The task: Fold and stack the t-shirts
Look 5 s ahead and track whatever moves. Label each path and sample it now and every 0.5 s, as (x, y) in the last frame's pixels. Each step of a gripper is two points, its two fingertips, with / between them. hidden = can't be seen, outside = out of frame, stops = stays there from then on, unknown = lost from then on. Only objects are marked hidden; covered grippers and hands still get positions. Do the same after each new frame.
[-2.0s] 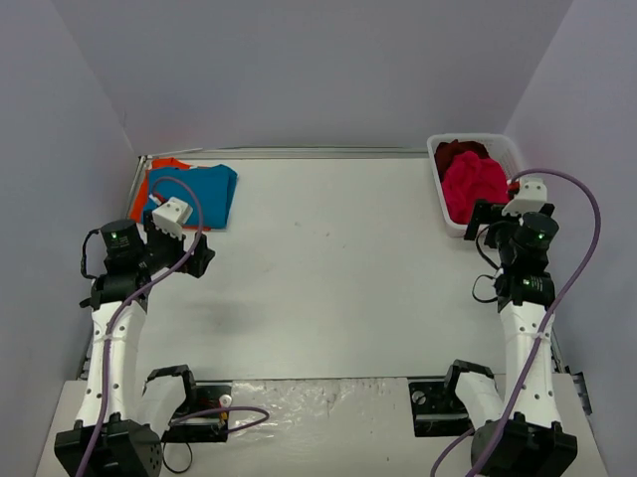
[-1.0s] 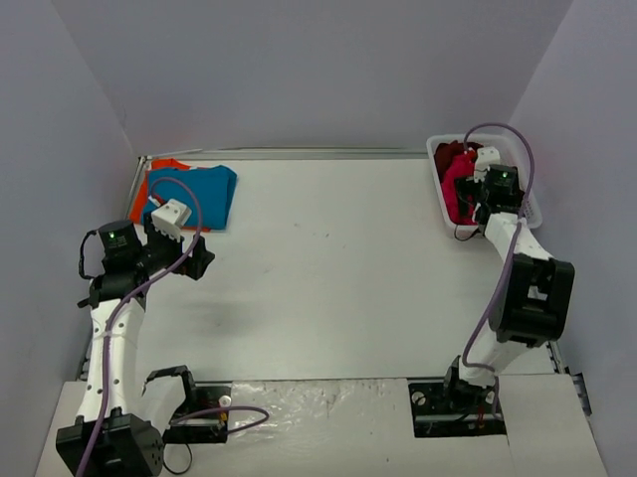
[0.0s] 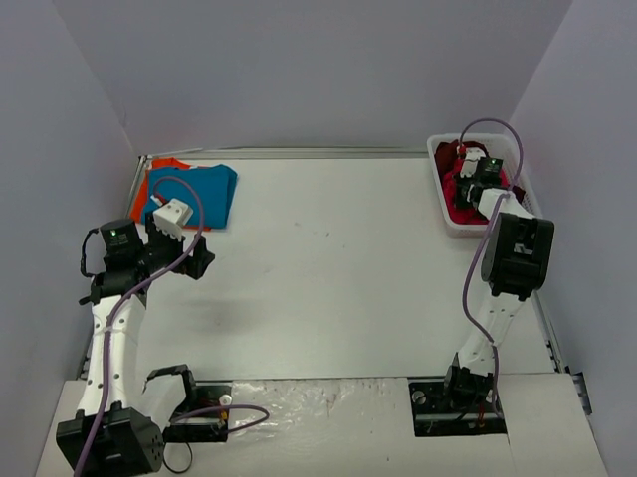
crimson t-shirt: (475, 189) (475, 188) (423, 189) (379, 267) (374, 276) (374, 276) (374, 276) (375, 276) (367, 251) (327, 233) (310, 251)
robot's left gripper: (182, 242)/(212, 256) (182, 242)/(212, 256) (182, 241)/(212, 255) (183, 241)/(213, 255) (214, 240)/(238, 258) (270, 235)/(285, 242) (306, 245)/(322, 245) (326, 250)/(326, 250) (316, 203)/(316, 203) (253, 188)/(253, 188) (232, 201)/(232, 201)
robot's right gripper: (457, 202)/(457, 202) (467, 179)/(468, 179) (404, 161)/(405, 161) (382, 252)/(396, 225) (390, 275)/(407, 253) (406, 272)/(427, 253) (407, 269)/(428, 250) (407, 269)/(428, 250) (407, 268)/(428, 250) (408, 268)/(430, 250) (402, 270)/(418, 259)

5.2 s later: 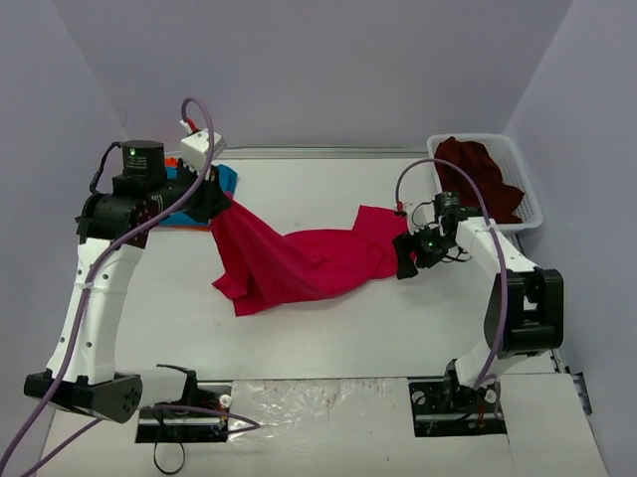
crimson t-shirt: (304, 258) (304, 258) (300, 258) (290, 251) (292, 248) (300, 268) (305, 283) (296, 298) stops
robot's left gripper: (229, 204)/(229, 204) (224, 208)/(224, 208) (217, 209)/(217, 209) (176, 213)/(176, 213) (166, 228)/(166, 228) (195, 268)/(195, 268) (234, 273)/(237, 300) (226, 287)/(239, 313) (208, 258)/(220, 266) (215, 280)/(220, 285) (218, 283)/(221, 287)
robot's right gripper: (398, 277)/(413, 268) (381, 279)/(394, 270) (385, 276)/(386, 276) (417, 244)/(417, 244) (417, 195)/(417, 195) (399, 230)/(399, 230) (405, 233)/(412, 228) (404, 238)/(413, 233) (401, 254)/(409, 249) stops

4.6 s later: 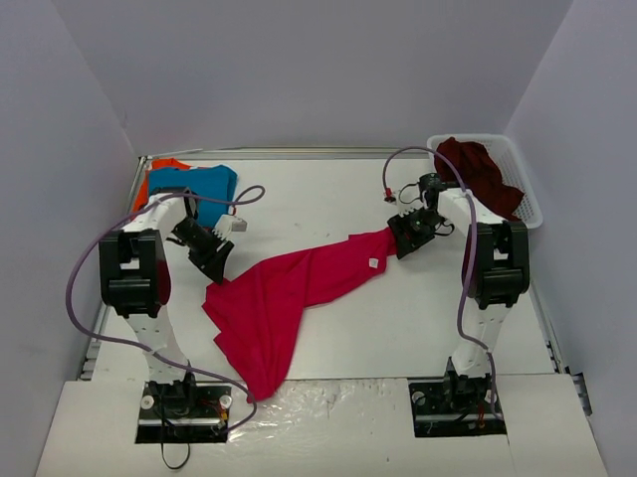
crimson t-shirt: (296, 298) (296, 298) (296, 298) (296, 298) (296, 298) (283, 290) (282, 286) (283, 285) (283, 286) (283, 287) (285, 266)
robot's left gripper: (215, 280)/(220, 284) (218, 283)/(221, 287) (218, 277)/(222, 282) (216, 279)/(219, 283) (218, 289)/(218, 289) (202, 242)/(202, 242) (203, 246)/(203, 246) (203, 250)/(203, 250) (202, 251)/(202, 251) (204, 260)/(204, 260) (192, 232)/(192, 232)
robot's right gripper: (399, 257)/(407, 252) (399, 258)/(408, 253) (400, 259)/(408, 254) (400, 261)/(408, 256) (401, 261)/(409, 256) (401, 251)/(409, 247) (389, 234)/(395, 233) (394, 239)/(401, 237) (400, 241)/(407, 238) (402, 243)/(402, 243) (411, 201)/(411, 201)

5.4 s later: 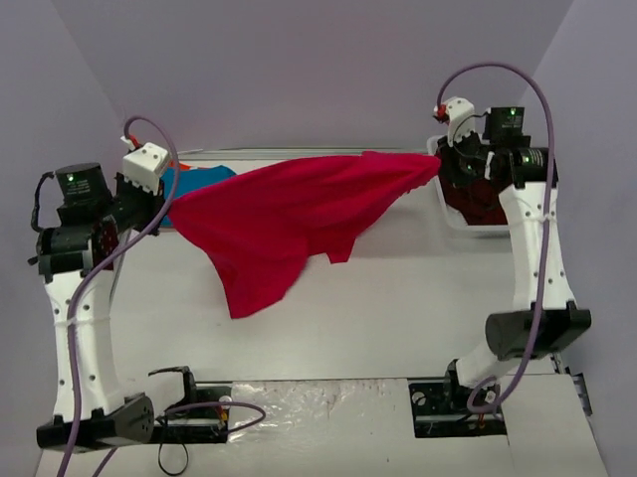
crimson t-shirt: (293, 214) (303, 236) (313, 257) (320, 271) (316, 246) (305, 211) (311, 233) (318, 249) (325, 231) (310, 231) (343, 272)
robot's left gripper: (168, 209)/(168, 209) (186, 263)/(186, 263) (193, 272)/(193, 272) (194, 272)/(194, 272) (186, 215)/(186, 215) (161, 184)/(161, 184) (149, 196)/(149, 196) (196, 174)/(196, 174) (203, 170)/(203, 170) (185, 213)/(185, 213) (147, 210)/(147, 210)
robot's right gripper: (439, 173)/(439, 173) (430, 277)/(445, 262) (412, 281)/(420, 276) (409, 279)/(409, 279) (427, 178)/(427, 178) (464, 156)/(464, 156) (505, 162)/(505, 162) (441, 138)/(441, 138) (420, 130)/(420, 130) (463, 182)/(463, 182) (521, 148)/(521, 148)

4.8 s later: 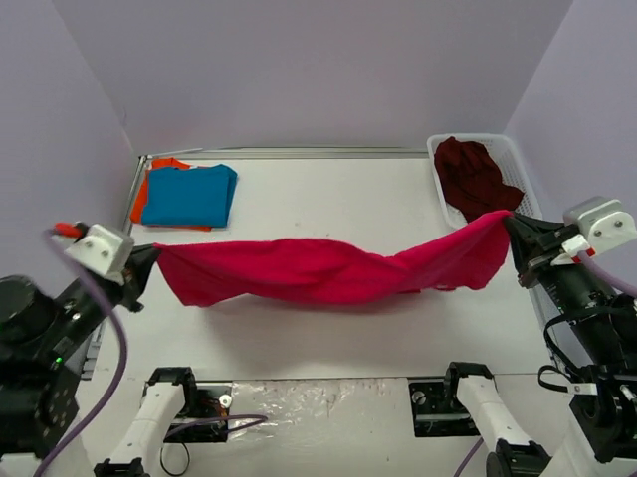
crimson t-shirt: (340, 266) (345, 278) (338, 280) (336, 280) (336, 280) (338, 277) (347, 267) (353, 260) stops
robot's left gripper: (162, 241)/(162, 241) (189, 178)/(189, 178) (208, 172)/(234, 183) (213, 184)/(241, 200) (205, 202)/(234, 217) (200, 202)/(230, 218) (203, 203)/(232, 218) (216, 206)/(243, 221) (248, 196)/(256, 200) (257, 205)/(257, 205) (250, 208)/(250, 208)
robot's right gripper: (502, 207)/(502, 207) (488, 99)/(488, 99) (423, 157)/(454, 148) (430, 179)/(430, 179) (393, 205)/(393, 205) (389, 209)/(389, 209) (394, 190)/(394, 190) (406, 180)/(406, 180) (409, 180)/(409, 180) (413, 251)/(413, 251) (409, 264)/(409, 264)

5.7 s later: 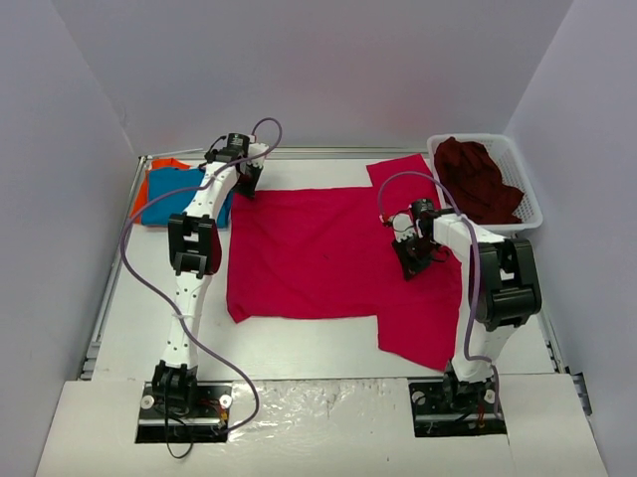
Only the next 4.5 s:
robot's left gripper: (252, 198)/(252, 198) (248, 191)/(248, 191) (241, 189)/(244, 191) (187, 174)/(222, 189) (191, 238)/(222, 246) (209, 287)/(220, 309) (217, 298)/(222, 313) (243, 302)/(246, 317) (236, 290)/(238, 299) (232, 301)/(233, 307)
robot's right gripper: (406, 279)/(406, 279) (405, 279)/(405, 279) (403, 269)/(403, 269) (405, 257)/(430, 245) (412, 252)/(435, 242) (424, 252)/(450, 244) (428, 254)/(455, 246) stops

